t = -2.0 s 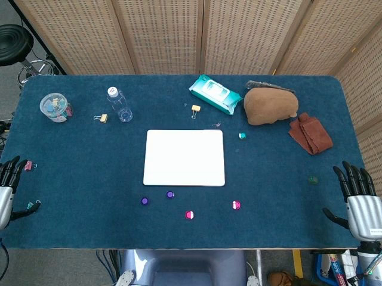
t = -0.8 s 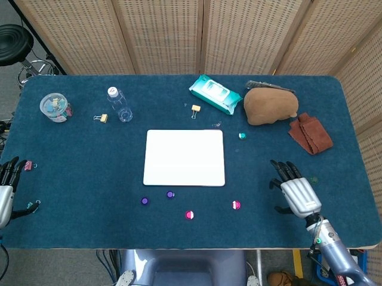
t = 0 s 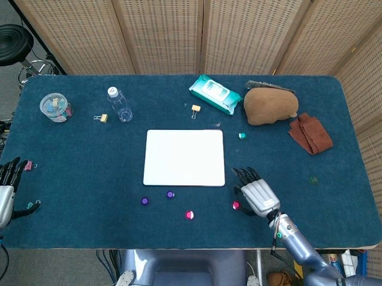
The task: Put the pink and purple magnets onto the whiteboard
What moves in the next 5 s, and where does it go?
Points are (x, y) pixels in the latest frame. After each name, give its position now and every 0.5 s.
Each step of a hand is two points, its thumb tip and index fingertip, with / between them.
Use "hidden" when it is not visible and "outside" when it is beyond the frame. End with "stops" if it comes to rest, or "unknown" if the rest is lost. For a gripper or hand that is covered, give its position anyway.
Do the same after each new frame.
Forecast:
pink magnet: (236, 205) (236, 205) (236, 205) (236, 205) (235, 204) (230, 195) (216, 175) (207, 169) stops
left robot hand: (39, 204)/(27, 161) (38, 203)/(27, 160) (39, 204)/(27, 160) (40, 203)/(29, 160) (40, 203)/(29, 160) (40, 203)/(29, 160) (39, 203)/(28, 160) (38, 203)/(27, 160) (46, 205)/(39, 161) (78, 209)/(82, 172) (130, 212)/(145, 191)
right robot hand: (242, 209)/(236, 194) (238, 209)/(233, 195) (239, 210)/(235, 199) (238, 210)/(234, 200) (237, 208)/(233, 199) (232, 200)/(229, 190) (220, 180)/(215, 168) (213, 178)/(207, 163) (241, 182)/(235, 167) (292, 187)/(288, 170) (322, 197)/(320, 178)

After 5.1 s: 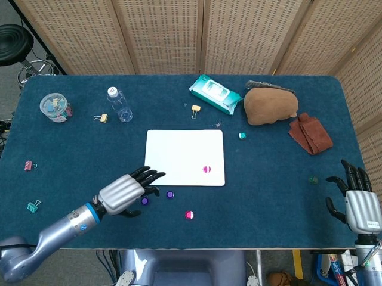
pink magnet: (189, 215) (189, 215) (189, 215) (189, 215) (189, 215) (188, 216) (186, 214) (184, 203) (179, 177) (176, 166) (178, 166)
left robot hand: (141, 212)/(158, 195) (168, 218)/(185, 204) (169, 219)/(185, 206) (175, 223)/(190, 210) (180, 222)/(192, 211) (182, 221)/(192, 212) (181, 217)/(189, 209) (178, 207)/(187, 198) (176, 182)/(181, 173) (174, 170)/(178, 161) (174, 170)/(184, 153)

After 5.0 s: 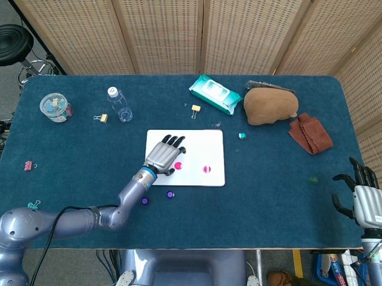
purple magnet: (171, 195) (171, 195) (171, 195) (171, 195) (169, 196) (166, 200) (165, 197) (162, 183) (158, 163) (162, 150) (169, 147)
left robot hand: (174, 170)/(184, 153) (170, 181)/(183, 164) (158, 196)/(170, 183) (159, 200)/(170, 189) (161, 201)/(170, 192) (162, 203)/(168, 196) (161, 199)/(167, 192) (159, 185)/(164, 178) (155, 166)/(159, 158) (159, 153)/(163, 145) (165, 151)/(171, 142)

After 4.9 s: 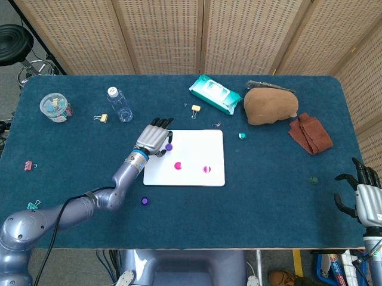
purple magnet: (145, 201) (145, 201) (145, 201) (145, 201) (145, 201) (145, 201) (145, 201) (145, 201) (146, 195) (149, 172) (152, 150)
left robot hand: (165, 151)/(169, 143) (166, 154)/(176, 137) (149, 182)/(165, 162) (139, 196)/(156, 178) (137, 203)/(151, 189) (136, 206)/(148, 195) (140, 206)/(149, 197) (141, 206)/(148, 199) (143, 199)/(149, 192) (147, 177)/(153, 170) (152, 155)/(156, 148)

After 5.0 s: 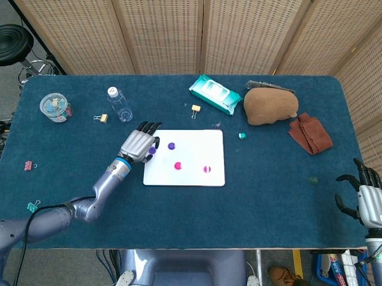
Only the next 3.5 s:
purple magnet: (152, 150) (150, 142) stops
left robot hand: (152, 155)/(156, 148) (150, 147)/(154, 139) (150, 147)/(154, 139) (149, 147)/(152, 139) (148, 148)/(153, 136) (150, 152)/(159, 126) (135, 164)/(144, 127) (109, 173)/(114, 130)
right robot hand: (337, 195)/(336, 179) (338, 194)/(338, 178) (338, 194)/(338, 178) (340, 194)/(340, 178) (340, 194)/(340, 178) (339, 193)/(340, 176) (333, 197)/(342, 167) (328, 202)/(345, 160)

